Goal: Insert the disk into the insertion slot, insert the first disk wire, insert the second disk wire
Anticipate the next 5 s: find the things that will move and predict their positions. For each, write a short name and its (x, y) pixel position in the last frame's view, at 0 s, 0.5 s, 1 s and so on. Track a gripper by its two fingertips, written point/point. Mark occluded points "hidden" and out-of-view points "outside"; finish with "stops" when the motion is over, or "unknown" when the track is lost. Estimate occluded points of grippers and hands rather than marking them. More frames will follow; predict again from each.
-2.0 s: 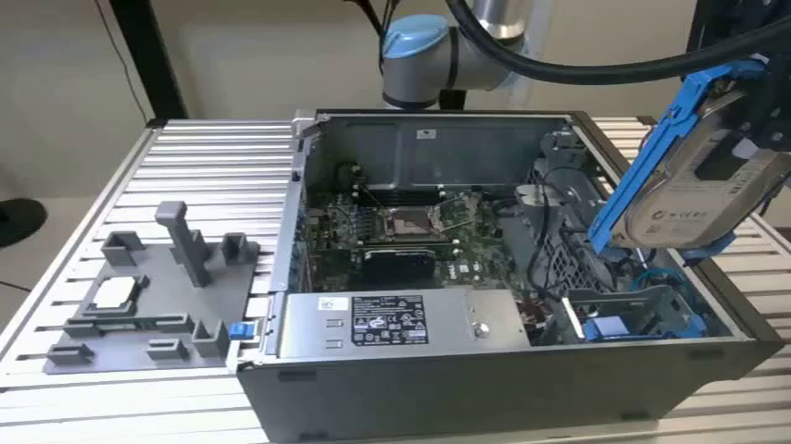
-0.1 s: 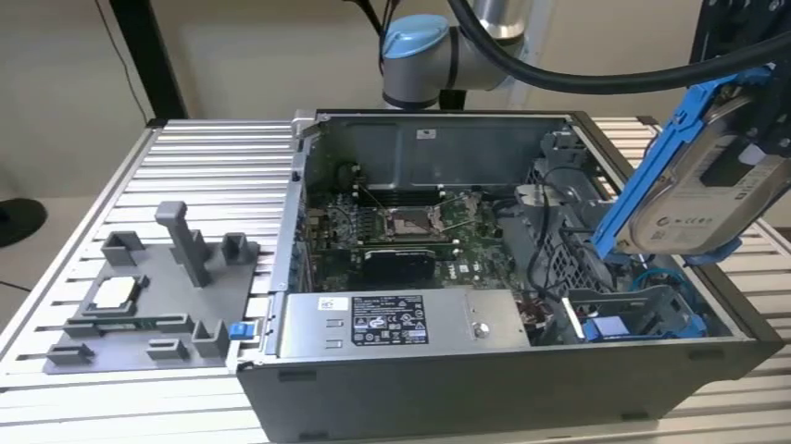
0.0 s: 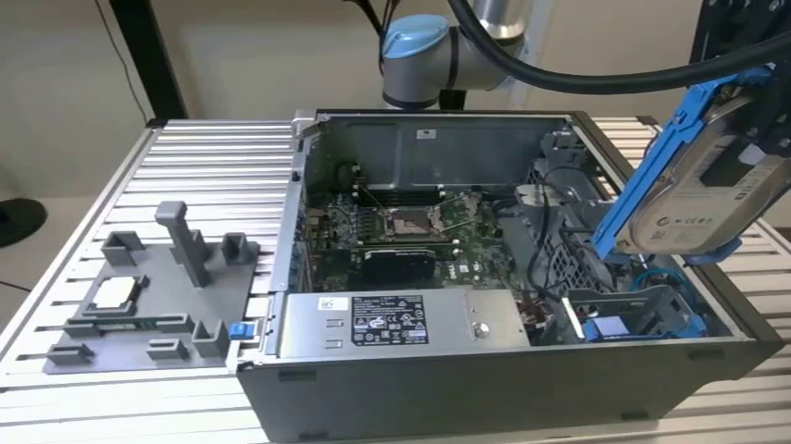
hard disk in blue caddy: (711, 176) (712, 179) (713, 181) (713, 183) (712, 184) (711, 185) (711, 187) (710, 188) stops
gripper: (704, 172)/(704, 172) (705, 176)/(705, 176) (704, 177)/(704, 177) (704, 178)/(704, 178) (703, 179)/(703, 179) (702, 180)/(702, 180) (701, 183)/(701, 183) (700, 184)/(700, 184) stops

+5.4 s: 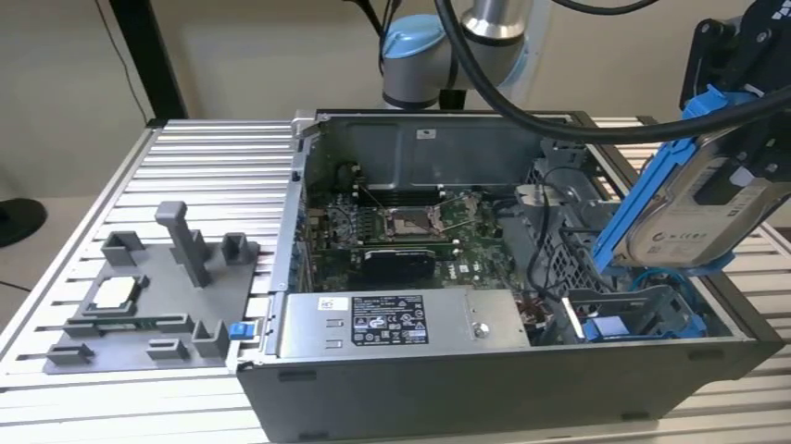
hard disk in blue caddy: (707, 194) (705, 197) (703, 200) (702, 202) (700, 205) (696, 212) (691, 220) (686, 228) (682, 235) stops
gripper: (698, 190)/(698, 190) (697, 192)/(697, 192) (694, 196)/(694, 196) (693, 201)/(693, 201) (692, 202)/(692, 202) (691, 206)/(691, 206) (685, 215)/(685, 215) (679, 224)/(679, 224) (674, 231)/(674, 231) stops

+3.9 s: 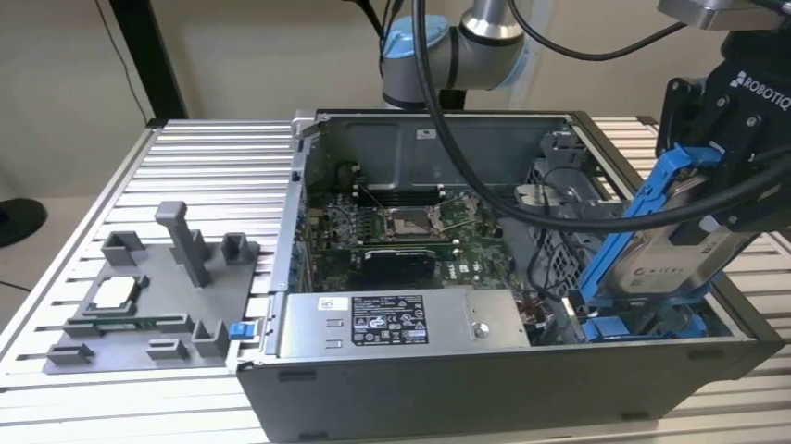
hard disk in blue caddy: (682, 234) (681, 236) (680, 237) (679, 239) (678, 242) (674, 247) (671, 252) (668, 255) (665, 258) (663, 261) (660, 265)
gripper: (674, 231)/(674, 231) (674, 232)/(674, 232) (673, 232)/(673, 232) (672, 234)/(672, 234) (671, 237)/(671, 237) (669, 243)/(669, 243) (665, 247)/(665, 247) (662, 248)/(662, 248) (659, 249)/(659, 249) (656, 253)/(656, 253) (651, 260)/(651, 260)

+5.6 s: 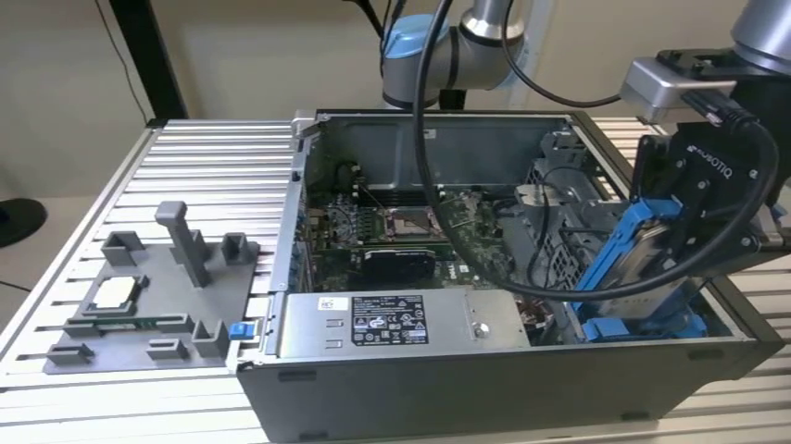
hard disk in blue caddy: (655, 273) (654, 274) (637, 297) (609, 333) stops
gripper: (645, 267)/(645, 267) (644, 269)/(644, 269) (636, 250)/(660, 282) (627, 225)/(682, 299) (632, 216)/(690, 290) (627, 207)/(683, 278) (619, 198)/(672, 266) (618, 199)/(670, 267) (615, 202)/(666, 270) (612, 202)/(660, 270) (608, 197)/(651, 266)

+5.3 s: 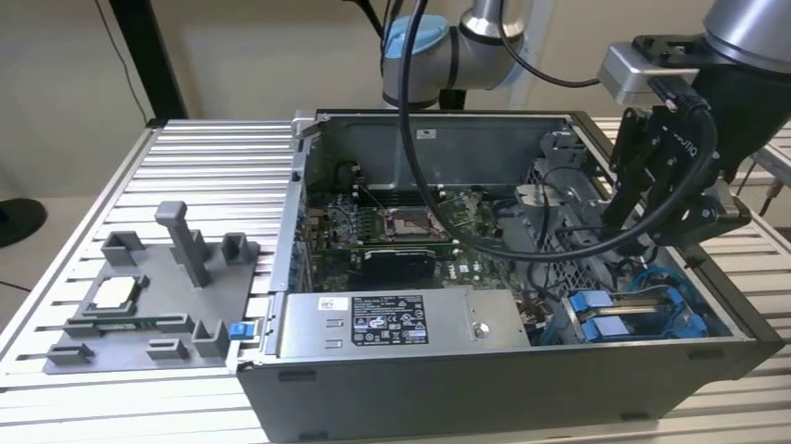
gripper: (608, 195)/(649, 264) (608, 193)/(649, 263) (606, 191)/(644, 262) (606, 189)/(640, 260) (607, 188)/(639, 259) (608, 187)/(639, 259) (611, 205)/(629, 246) (616, 229)/(616, 229) (616, 229)/(616, 229) (616, 230)/(616, 230) (619, 236)/(619, 236)

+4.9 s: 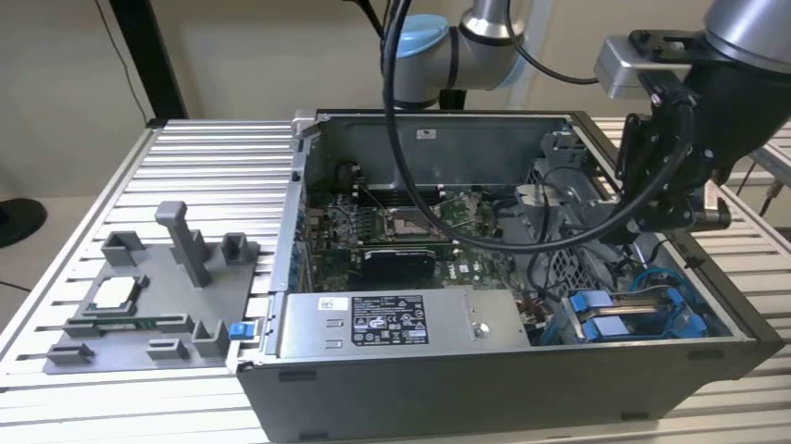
gripper: (618, 234)/(618, 234) (625, 245)/(625, 245) (633, 256)/(633, 256) (642, 266)/(642, 266) (649, 275)/(649, 275) stops

